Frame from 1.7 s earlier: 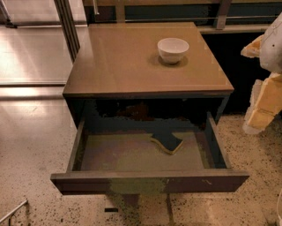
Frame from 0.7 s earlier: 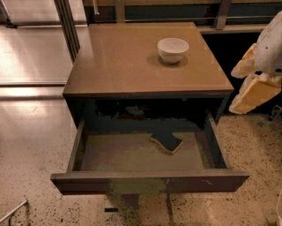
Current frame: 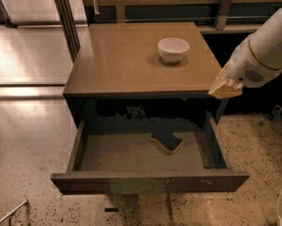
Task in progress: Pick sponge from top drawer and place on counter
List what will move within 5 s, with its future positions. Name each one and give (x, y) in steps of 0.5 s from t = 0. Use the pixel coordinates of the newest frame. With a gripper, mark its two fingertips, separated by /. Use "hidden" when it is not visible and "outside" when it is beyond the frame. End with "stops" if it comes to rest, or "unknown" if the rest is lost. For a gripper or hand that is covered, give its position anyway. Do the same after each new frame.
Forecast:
robot gripper with yellow fingers: (210, 93)/(211, 90) (202, 102)/(203, 99) (194, 110)/(195, 107) (187, 119)/(189, 116) (184, 128)/(186, 125) (182, 137)/(183, 134) (176, 139)/(178, 136) (170, 138)/(172, 135) (163, 146)/(174, 130) (158, 154)/(178, 126) (157, 156)/(177, 128)

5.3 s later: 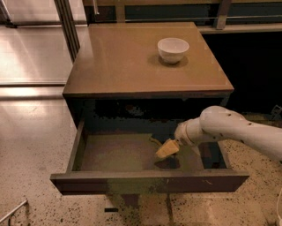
dark green and yellow sponge: (167, 143) (167, 143) (167, 143) (166, 142) (165, 142) (165, 138) (167, 131) (169, 122) (169, 112) (168, 101) (167, 90)
robot gripper with yellow fingers: (157, 156)/(176, 129) (157, 158)/(174, 131) (157, 156)/(173, 132) (158, 153)/(173, 132) (159, 150)/(171, 133) (161, 147)/(171, 130) (164, 140)/(171, 122) (168, 131)/(173, 112) (168, 121)/(172, 101) (168, 110)/(171, 89) (167, 100)/(170, 77)

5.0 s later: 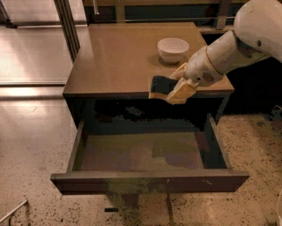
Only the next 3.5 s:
dark green and yellow sponge: (167, 90) (162, 79) (157, 70) (152, 65) (149, 66) (149, 67) stops
robot gripper with yellow fingers: (167, 100)/(170, 77) (162, 89)/(167, 68) (157, 79)/(162, 60) (151, 74)/(157, 56) (148, 75)/(154, 57) (146, 75)/(153, 58) (147, 75)/(153, 58) (146, 81)/(159, 51)

